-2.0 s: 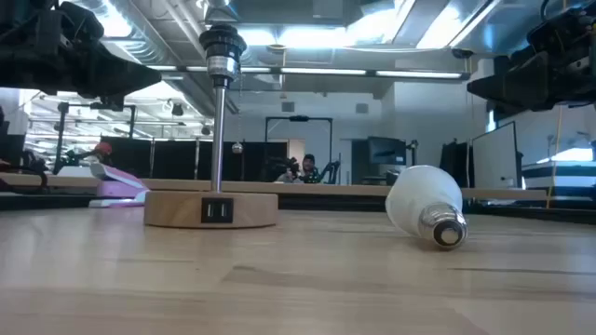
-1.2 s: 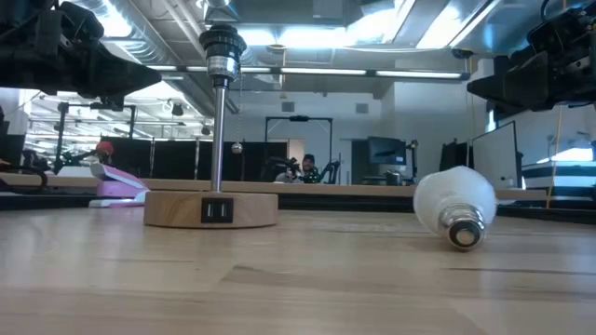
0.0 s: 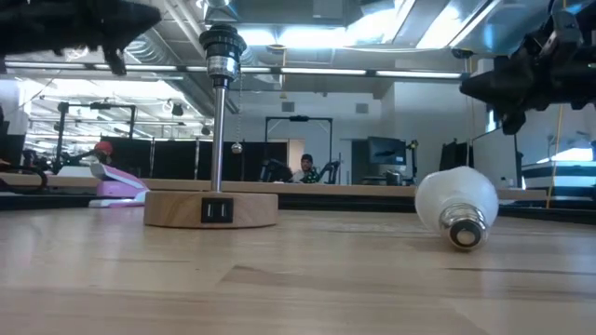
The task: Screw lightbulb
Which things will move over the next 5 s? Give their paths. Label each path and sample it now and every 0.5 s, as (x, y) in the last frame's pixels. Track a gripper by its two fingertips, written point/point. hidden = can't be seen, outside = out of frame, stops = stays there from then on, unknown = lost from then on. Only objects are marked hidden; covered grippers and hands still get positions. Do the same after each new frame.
white lightbulb: (457, 206) (431, 205) (452, 205) (476, 205) (479, 205) (475, 206) (483, 203) (479, 192) (477, 185) hidden hidden
robot's left gripper: (169, 5)/(168, 2) outside outside outside (441, 96)/(517, 20) (448, 199)/(518, 161) (426, 229)/(483, 208) (438, 223)/(459, 220) (428, 53)/(447, 39) outside outside
robot's right gripper: (460, 86)/(459, 90) (476, 41)/(461, 68) (500, 36)/(472, 69) (514, 39)/(480, 72) (528, 86)/(490, 117) (500, 151)/(473, 165) (503, 159)/(470, 178) (523, 144)/(481, 169) (529, 19)/(482, 64) outside outside

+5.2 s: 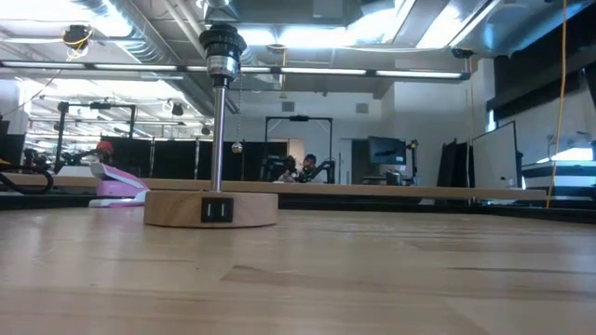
lamp with wooden base: (214, 135) (214, 135) (214, 135) (214, 135) (216, 135) (219, 135) (222, 127) (225, 112) (230, 107) stops
robot's left gripper: outside outside outside (166, 43)/(175, 22) (207, 84)/(212, 68) (231, 68)/(229, 45) (245, 69)/(246, 57) (264, 24)/(260, 3) (267, 23)/(263, 2) (270, 19)/outside (261, 44)/(266, 32)
robot's right gripper: outside outside outside outside outside outside outside outside outside outside outside/(241, 1)

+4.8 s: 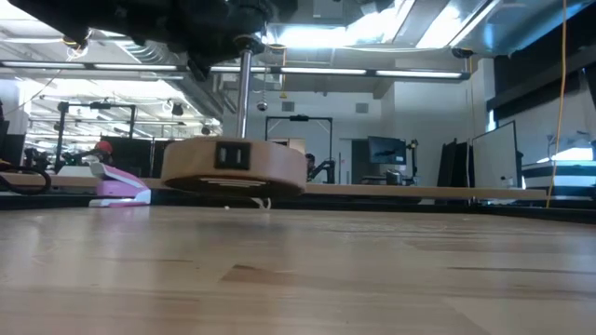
lamp with wooden base: (237, 104) (227, 106) (226, 97) (228, 90) (229, 90) (229, 91) (225, 96) (224, 97) (226, 96) stops
robot's left gripper: (266, 30)/(267, 12) (253, 42)/(262, 32) (251, 40)/(260, 31) (254, 31)/(263, 20) (254, 32)/(262, 22) (254, 33)/(262, 23) (252, 37)/(260, 28) (252, 37)/(260, 28) (255, 34)/(263, 24) (258, 31)/(265, 21) (259, 28)/(266, 17)
robot's right gripper: outside outside/(246, 16) outside/(243, 8) outside/(241, 17) outside/(244, 8) outside/(276, 11) outside outside outside outside outside

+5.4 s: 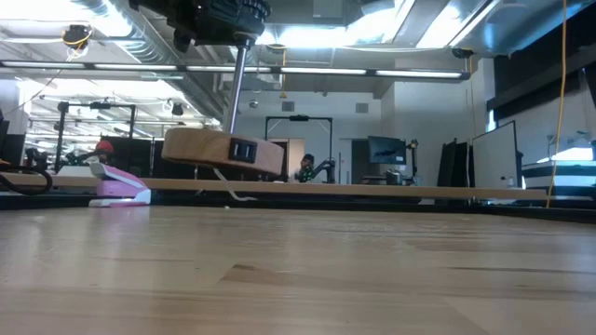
lamp with wooden base: (230, 93) (214, 109) (222, 103) (170, 114) (171, 107) (195, 109) (217, 114) (226, 116) (235, 111) (239, 104) (245, 101)
robot's left gripper: (258, 30)/(265, 19) (251, 49)/(258, 40) (262, 34)/(265, 20) (255, 15)/outside outside (265, 41)/(268, 24) (260, 51)/(269, 41) (261, 54)/(274, 50) (263, 49)/(276, 45) (264, 47)/(277, 43) (273, 42)/(285, 36)
robot's right gripper: outside outside outside outside outside outside/(258, 2) outside/(264, 28) (259, 11)/(271, 38) outside/(262, 32) outside/(276, 26) outside/(305, 25)

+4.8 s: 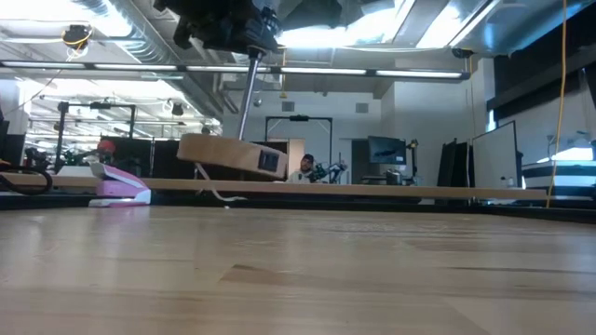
white lightbulb: (270, 2) hidden hidden (303, 4) (303, 4) (304, 4) (304, 3) hidden hidden hidden hidden
lamp with wooden base: (240, 100) (251, 101) (241, 118) (235, 128) (235, 128) (235, 128) (235, 126) (239, 116) (245, 99) (250, 83) (257, 82)
robot's left gripper: (265, 43)/(277, 38) (293, 34)/(301, 25) (294, 44)/(300, 33) (288, 60)/(294, 50) (288, 59)/(294, 49) (289, 59)/(294, 49) (290, 57)/(295, 47) (283, 46)/(292, 40) (277, 30)/(288, 26) (281, 22)/(292, 16) (290, 18)/(301, 9)
robot's right gripper: outside/(288, 25) outside outside outside outside outside outside outside outside outside/(307, 7) outside

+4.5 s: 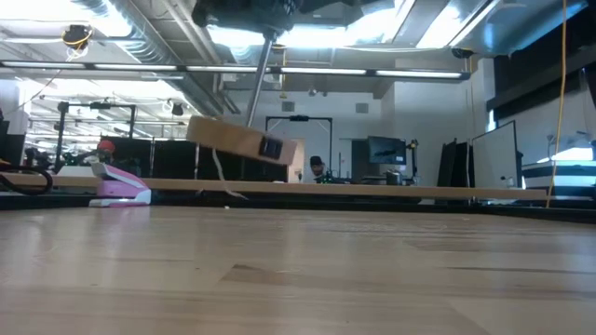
lamp with wooden base: (250, 83) (257, 82) (264, 82) (264, 83) (261, 85) (265, 80) (258, 82) (251, 84) (252, 78) (268, 67) (281, 57)
robot's left gripper: (281, 22)/(292, 16) (290, 18)/(301, 9) (295, 17)/(305, 5) (296, 11)/outside (296, 11)/outside outside outside (284, 27)/(295, 20) (279, 28)/(291, 23) (280, 19)/(291, 13) outside
robot's right gripper: outside/(307, 7) outside outside outside outside outside outside outside outside outside outside

